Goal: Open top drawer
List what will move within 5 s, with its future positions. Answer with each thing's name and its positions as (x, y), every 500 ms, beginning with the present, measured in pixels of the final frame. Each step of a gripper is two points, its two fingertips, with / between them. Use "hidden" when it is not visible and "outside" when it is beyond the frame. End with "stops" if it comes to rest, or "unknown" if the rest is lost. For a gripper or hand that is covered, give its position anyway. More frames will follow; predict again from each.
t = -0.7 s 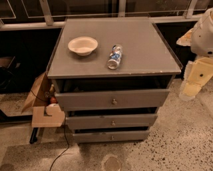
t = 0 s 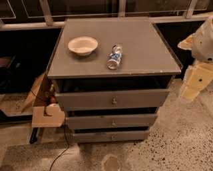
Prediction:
robot gripper: (179, 46)/(184, 101) (175, 55)/(177, 107) (171, 64)/(171, 113) (162, 71)/(163, 116) (153, 78)/(154, 119) (153, 78)/(154, 120) (149, 79)/(151, 119) (145, 79)/(147, 118) (142, 80)/(144, 117) (139, 81)/(142, 117) (136, 81)/(139, 116)

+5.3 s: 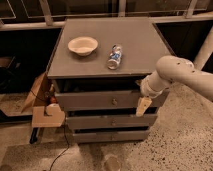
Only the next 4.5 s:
grey top drawer: (112, 95) (112, 95) (112, 95) (112, 95) (112, 96) (113, 97) (113, 98) (113, 100) (113, 103) (113, 106)
robot gripper: (135, 82)/(139, 115) (137, 83)/(140, 115) (138, 85)/(140, 116) (138, 85)/(141, 116) (140, 86)/(142, 117) (142, 88)/(145, 119) (144, 90)/(147, 120) (147, 93)/(151, 123) (151, 97)/(156, 127) (154, 102)/(163, 129)

